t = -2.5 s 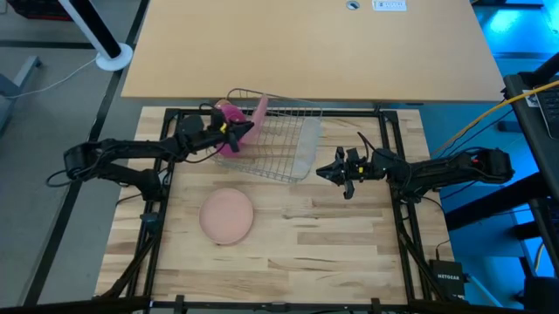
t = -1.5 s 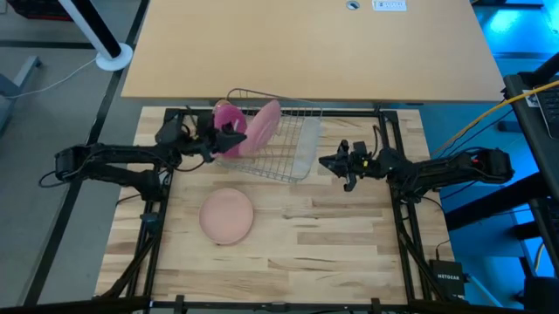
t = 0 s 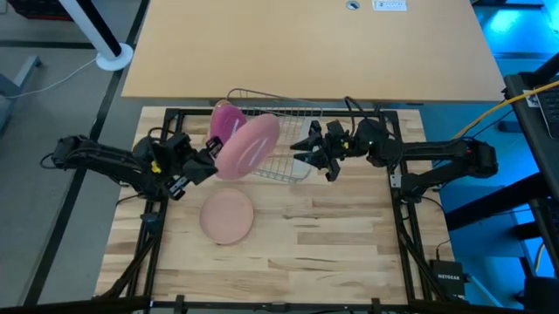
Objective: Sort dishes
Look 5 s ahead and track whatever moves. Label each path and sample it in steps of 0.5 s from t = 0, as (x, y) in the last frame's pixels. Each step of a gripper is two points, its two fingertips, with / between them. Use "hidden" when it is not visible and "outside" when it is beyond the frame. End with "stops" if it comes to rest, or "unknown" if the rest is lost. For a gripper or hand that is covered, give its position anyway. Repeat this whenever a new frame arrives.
pink plate with white label: (248, 147) (259, 164) (264, 171) (261, 157) (258, 136) (256, 134) stops
robot's left gripper: (216, 169)/(216, 169) (236, 190)/(236, 190) (239, 191)/(239, 191) (233, 186)/(233, 186) (247, 154)/(247, 154) (257, 133)/(257, 133) (261, 133)/(261, 133) (260, 128)/(260, 128) (261, 128)/(261, 128) (263, 132)/(263, 132) (264, 127)/(264, 127)
robot's right gripper: (294, 153)/(291, 145) (304, 145)/(299, 134) (296, 157)/(291, 147) (288, 156)/(284, 146) (280, 135)/(280, 125) (273, 135)/(275, 126) (292, 107)/(297, 99) (308, 105)/(313, 99) (311, 109)/(314, 105) (318, 117)/(320, 116) (320, 118)/(322, 117)

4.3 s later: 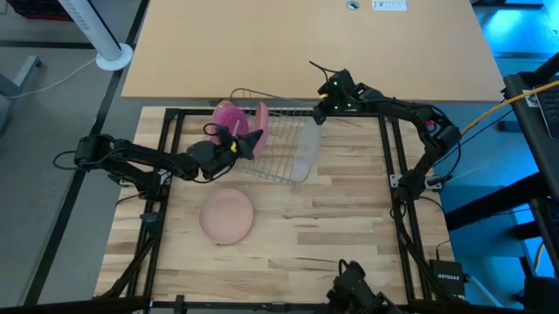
pink plate with white label: (259, 131) (259, 131) (259, 131) (259, 132) (257, 130) (254, 127) (251, 126) (251, 126) (248, 126) (245, 127) (242, 126)
robot's left gripper: (262, 130)/(262, 130) (263, 129)/(263, 129) (265, 126)/(265, 126) (264, 128)/(264, 128) (260, 123)/(260, 123) (258, 122)/(259, 123) (253, 122)/(258, 124) (253, 121)/(259, 125) (240, 124)/(245, 129) (235, 122)/(241, 127) (233, 116)/(239, 120)

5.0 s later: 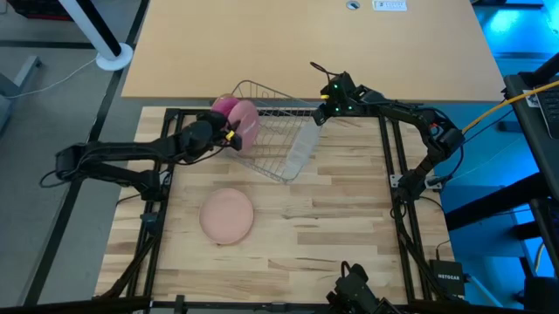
pink plate with white label: (242, 126) (244, 122) (245, 118) (245, 116) (245, 115) (244, 115) (243, 113) (242, 113) (247, 117) (258, 129) (258, 130)
magenta plate: (227, 122) (228, 118) (229, 114) (229, 113) (230, 113) (229, 110) (228, 106) (227, 107) (231, 110) (244, 120) (246, 120)
tan plate: (224, 119) (225, 115) (226, 111) (227, 110) (227, 110) (227, 107) (226, 102) (225, 103) (229, 106) (242, 116) (245, 115)
wire dish rack: (266, 133) (264, 130) (264, 128) (265, 127) (265, 127) (264, 125) (263, 122) (262, 122) (266, 126) (280, 135) (283, 136)
robot's left gripper: (233, 116)/(239, 120) (242, 109)/(249, 113) (241, 102)/(248, 107) (241, 100)/(248, 106) (241, 97)/(248, 103) (239, 101)/(246, 107) (237, 98)/(243, 105) (237, 99)/(243, 105) (241, 103)/(248, 109) (251, 120)/(256, 127) (253, 120)/(258, 127)
robot's right gripper: (317, 112)/(319, 111) (317, 112)/(319, 111) (317, 112)/(319, 110) (317, 112)/(319, 110) (317, 112)/(319, 111) (317, 112)/(319, 111) (313, 111)/(315, 110) (300, 97)/(301, 95) (275, 90)/(276, 87) (269, 104)/(270, 102) (261, 110)/(261, 108)

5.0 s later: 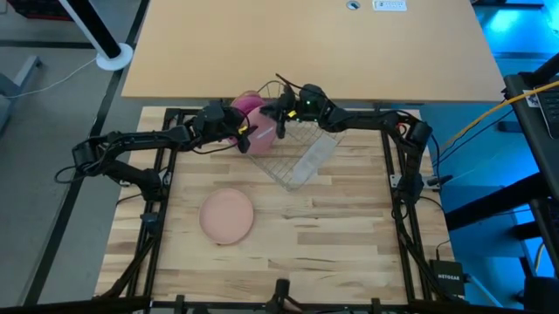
robot's left gripper: (253, 120)/(258, 127) (244, 101)/(253, 111) (241, 93)/(250, 102) (234, 127)/(239, 135) (230, 130)/(233, 134) (239, 121)/(242, 125) (238, 116)/(241, 120) (230, 127)/(232, 131) (239, 123)/(241, 127) stops
robot's right gripper: (261, 110)/(261, 108) (261, 109)/(261, 106) (263, 104)/(264, 102) (282, 89)/(284, 87) (309, 86)/(311, 84) (316, 87)/(318, 86) (318, 85)/(321, 84) (324, 84)/(326, 83) (326, 87)/(328, 86) (324, 94)/(327, 93) (318, 103)/(320, 101)

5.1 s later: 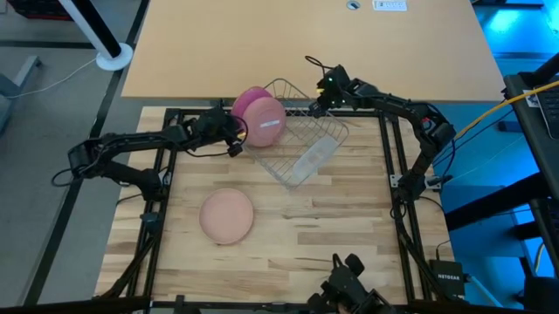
robot's left gripper: (241, 126)/(243, 130) (248, 124)/(250, 128) (249, 120)/(252, 125) (230, 123)/(233, 127) (230, 114)/(233, 117) (239, 112)/(242, 116) (234, 117)/(237, 121) (222, 193)/(223, 197) (233, 228)/(234, 232) (240, 235)/(242, 243) (241, 236)/(243, 243)

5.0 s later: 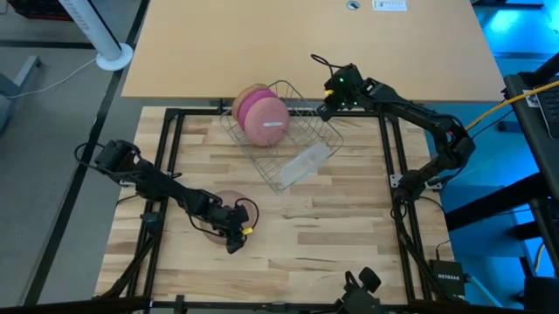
pale pink plate: (227, 217) (231, 217) (234, 219) (234, 219) (234, 220) (233, 219) (234, 219) (235, 221) (237, 220) (240, 222) (242, 222)
robot's left gripper: (241, 236)/(243, 243) (242, 241)/(242, 243) (242, 242)/(242, 242) (241, 244)/(241, 244) (239, 244)/(239, 253) (236, 241)/(235, 249) (235, 244)/(234, 251) (236, 245)/(235, 250) (235, 246)/(235, 247) (235, 246)/(235, 246) (240, 244)/(240, 244)
robot's right gripper: (324, 101)/(326, 99) (317, 108)/(319, 106) (306, 121)/(308, 119) (296, 149)/(297, 146) (292, 173)/(293, 170) (292, 190)/(292, 186) (293, 191)/(293, 188) (293, 191)/(293, 187) (294, 200)/(293, 196) (294, 214)/(293, 211) (294, 215)/(293, 211)

